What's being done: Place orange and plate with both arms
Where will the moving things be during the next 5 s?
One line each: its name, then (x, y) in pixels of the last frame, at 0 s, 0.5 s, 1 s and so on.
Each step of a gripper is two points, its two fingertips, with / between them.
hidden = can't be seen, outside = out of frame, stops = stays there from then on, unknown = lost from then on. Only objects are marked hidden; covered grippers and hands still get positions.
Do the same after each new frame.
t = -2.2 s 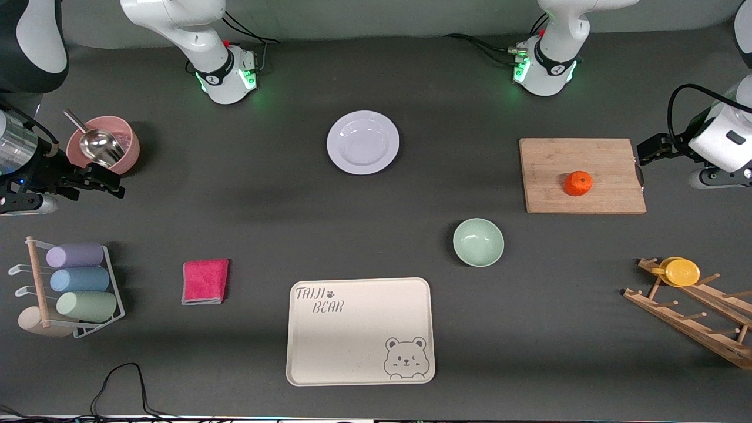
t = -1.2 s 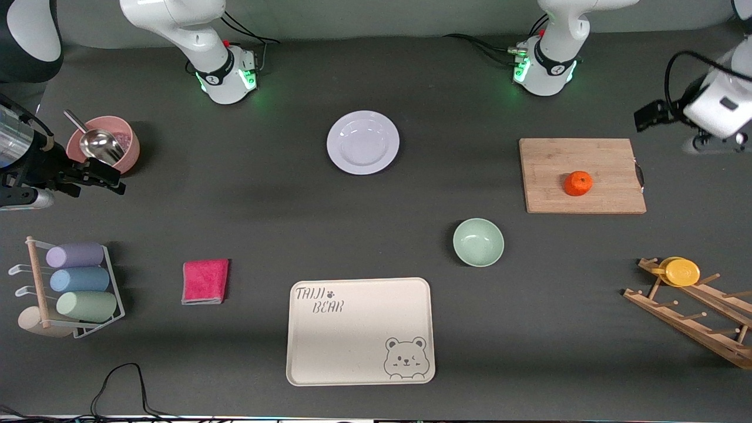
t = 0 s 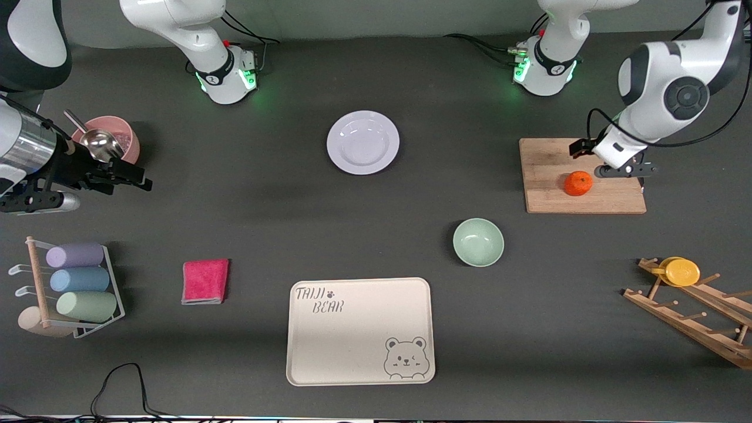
orange: (578, 183) (577, 184) (576, 185) (576, 186) (584, 183) (620, 163) (656, 143) (643, 129) (518, 124) hidden (371, 145)
robot's left gripper: (575, 156)/(609, 154) (560, 174)/(591, 174) (558, 178)/(590, 179) (560, 179)/(591, 181) (566, 181)/(588, 182) (574, 181)/(596, 182) (628, 148)/(657, 147) (646, 117)/(681, 116) (503, 124)/(533, 117) (395, 121)/(419, 112) (364, 135)/(384, 126)
robot's right gripper: (115, 191)/(150, 187) (149, 186)/(181, 184) (165, 182)/(192, 181) (208, 179)/(235, 184) (232, 179)/(255, 185) (259, 185)/(285, 188) (266, 190)/(290, 188) (269, 188)/(292, 185) (278, 188)/(299, 184) (292, 190)/(312, 186) (320, 188)/(339, 184)

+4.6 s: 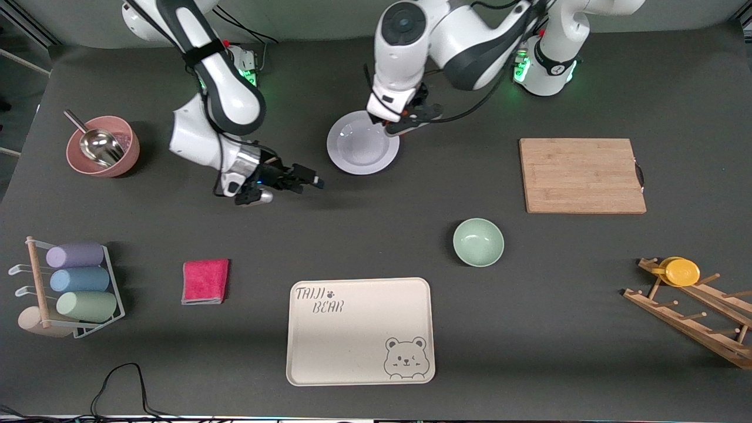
robot's left gripper: (384, 121)/(406, 112) (362, 139)/(382, 130) (359, 152)/(377, 144) (355, 148)/(376, 138) (363, 163)/(389, 149) (423, 192)/(455, 178) (529, 205)/(568, 196) (610, 192)/(655, 190) (644, 159)/(692, 155) (641, 151)/(689, 148) (633, 154)/(679, 151)
robot's right gripper: (302, 190)/(322, 186) (319, 189)/(338, 184) (318, 189)/(334, 179) (319, 178)/(333, 164) (320, 170)/(331, 152) (320, 164)/(331, 146) (324, 157)/(334, 140) (329, 155)/(337, 138) (334, 152)/(341, 138) (340, 145)/(340, 144) (334, 153)/(335, 151)

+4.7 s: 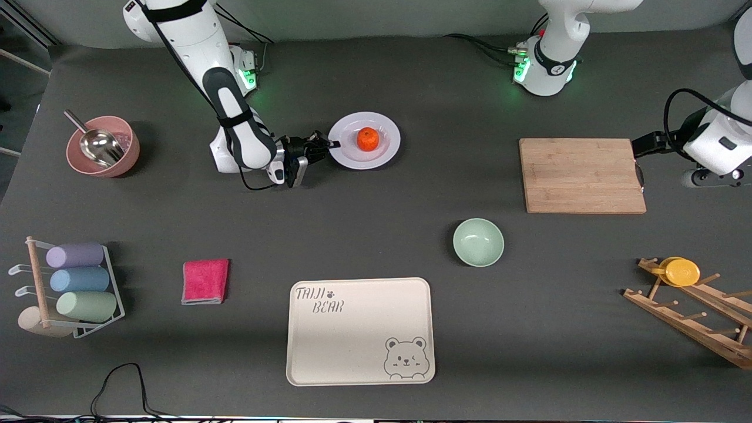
orange: (368, 139) (365, 163) (363, 187) (361, 211) (360, 253) (360, 295) (358, 336) (364, 347) (368, 350) stops
pale lavender plate: (364, 140) (362, 163) (359, 187) (356, 210) (355, 251) (354, 292) (353, 335) (357, 345) stops
robot's right gripper: (339, 146)/(340, 144) (329, 159)/(330, 158) (325, 178)/(326, 177) (328, 201)/(329, 200) (324, 234)/(324, 234) (324, 270)/(325, 271) (327, 308)/(328, 309) (333, 324)/(334, 324) (338, 324)/(339, 325) stops

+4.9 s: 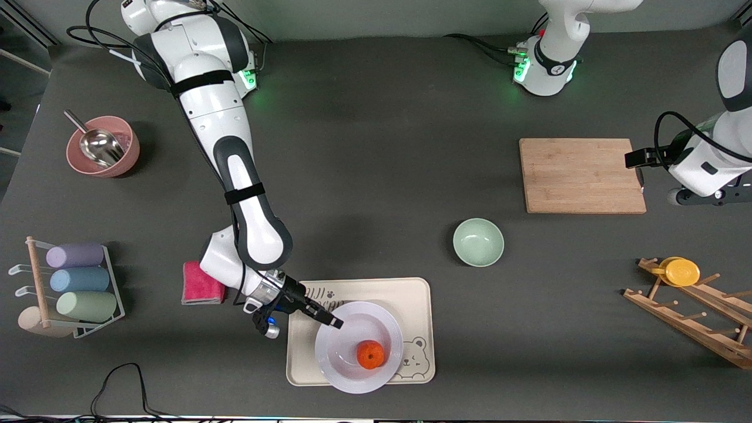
robot's left gripper: (630, 164)/(676, 160) (629, 164)/(676, 161) (629, 164)/(675, 161) (630, 164)/(676, 161) (630, 164)/(676, 161) (630, 164)/(676, 161) (637, 155)/(686, 151) (639, 144)/(687, 138) (642, 138)/(691, 131) stops
robot's right gripper: (336, 321)/(342, 326) (325, 317)/(342, 325) (314, 316)/(337, 320) (253, 287)/(282, 287) (174, 258)/(209, 257) (132, 229)/(170, 231) (87, 211)/(126, 216) (85, 201)/(122, 204) (99, 190)/(137, 192) (96, 172)/(133, 176) (110, 170)/(148, 173)

